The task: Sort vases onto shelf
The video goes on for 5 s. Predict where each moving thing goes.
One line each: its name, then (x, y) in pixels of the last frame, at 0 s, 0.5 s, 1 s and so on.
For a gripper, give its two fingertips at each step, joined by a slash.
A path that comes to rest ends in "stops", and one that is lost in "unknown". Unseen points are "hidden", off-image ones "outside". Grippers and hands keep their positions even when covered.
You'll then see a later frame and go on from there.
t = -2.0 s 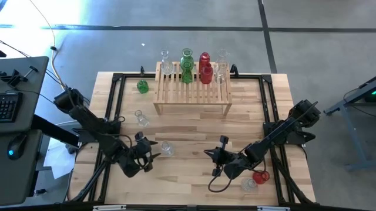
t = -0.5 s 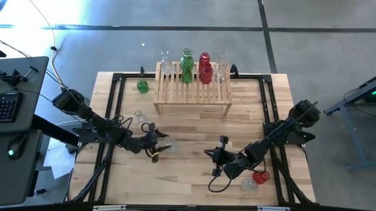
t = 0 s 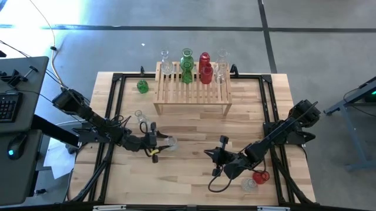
round clear glass vase: (171, 144) (169, 123) (166, 103) (165, 85) (167, 82) (169, 79) stops
robot's left gripper: (173, 139)/(173, 145) (170, 131)/(171, 137) (155, 91)/(159, 96) (163, 74)/(167, 79) (165, 67)/(169, 71) (167, 67)/(171, 72) (165, 66)/(171, 72) stops

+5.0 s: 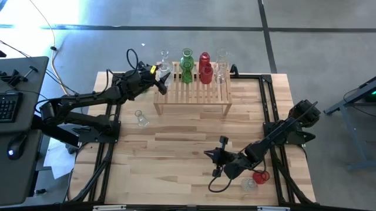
robot's left gripper: (163, 65)/(170, 72) (160, 64)/(167, 72) (155, 73)/(161, 81) (161, 82)/(165, 87) (163, 86)/(164, 88) (164, 107)/(164, 107) (163, 117)/(163, 117) (159, 120)/(159, 120) (144, 116)/(145, 121) (138, 107)/(141, 116) (137, 108)/(140, 117)
robot's right gripper: (204, 152)/(204, 152) (204, 153)/(204, 153) (204, 153)/(204, 153) (204, 153)/(204, 153) (204, 153)/(204, 153) (204, 154)/(204, 153) (195, 152)/(196, 146) (188, 148)/(191, 140) stops

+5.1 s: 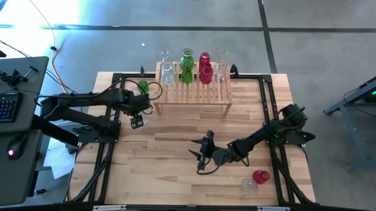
tapered clear glass vase: (142, 119) (145, 118) (146, 119) (146, 119) (146, 119) (148, 119) (149, 120) (152, 124) stops
robot's left gripper: (136, 108)/(139, 117) (137, 114)/(137, 116) (140, 119)/(140, 120) (137, 116)/(139, 121) (141, 110)/(145, 116) (143, 110)/(147, 116) (144, 111)/(146, 116) (147, 121)/(148, 125) (157, 129)/(157, 129) (150, 128)/(150, 128) (145, 118)/(145, 118)
robot's right gripper: (188, 150)/(191, 142) (188, 150)/(191, 142) (189, 152)/(191, 144) (191, 156)/(193, 148) (191, 156)/(193, 148) (191, 156)/(193, 148) (191, 156)/(193, 148) (191, 157)/(193, 148) (191, 157)/(193, 149) (187, 150)/(189, 142) (185, 145)/(187, 138)

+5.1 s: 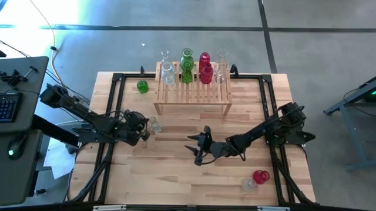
tapered clear glass vase: (154, 125) (161, 127) (165, 129) (169, 131) (173, 133) (176, 136) stops
robot's left gripper: (149, 119)/(149, 119) (160, 122)/(160, 122) (158, 123)/(158, 123) (165, 127)/(165, 127) (172, 129)/(172, 129) (173, 130)/(173, 130) (169, 128)/(169, 128) (168, 128)/(168, 128) (164, 119)/(164, 119) stops
robot's right gripper: (185, 146)/(187, 138) (187, 149)/(188, 146) (188, 147)/(188, 144) (187, 146)/(188, 140) (186, 145)/(188, 138) (186, 145)/(188, 139) (189, 143)/(190, 142) (189, 143)/(190, 141) (186, 142)/(188, 134) (182, 137)/(186, 128) (172, 138)/(178, 127)

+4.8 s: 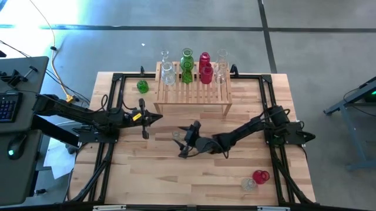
tapered clear glass vase: (176, 138) (176, 138) (176, 138) (177, 137) (185, 129) (201, 106) (218, 84) (222, 78) stops
robot's right gripper: (173, 138)/(178, 128) (172, 137)/(177, 127) (173, 137)/(175, 132) (174, 137)/(175, 134) (178, 136)/(179, 132) (209, 102)/(212, 99) (223, 79)/(226, 78) (226, 79)/(229, 78) (225, 78)/(228, 77) (223, 79)/(228, 78) (221, 80)/(229, 77)

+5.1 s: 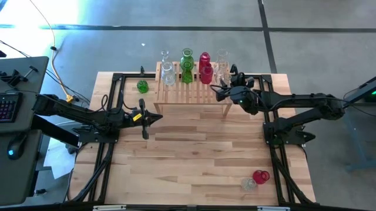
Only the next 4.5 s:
tapered clear glass vase: (222, 80) (222, 81) (223, 82) (222, 85) (222, 88) stops
robot's right gripper: (221, 80)/(229, 77) (220, 82)/(228, 78) (219, 83)/(228, 78) (217, 84)/(227, 79) (217, 90)/(226, 84) (217, 91)/(227, 84) (217, 96)/(226, 88) (217, 109)/(224, 100) (231, 136)/(232, 133) (259, 166)/(260, 165)

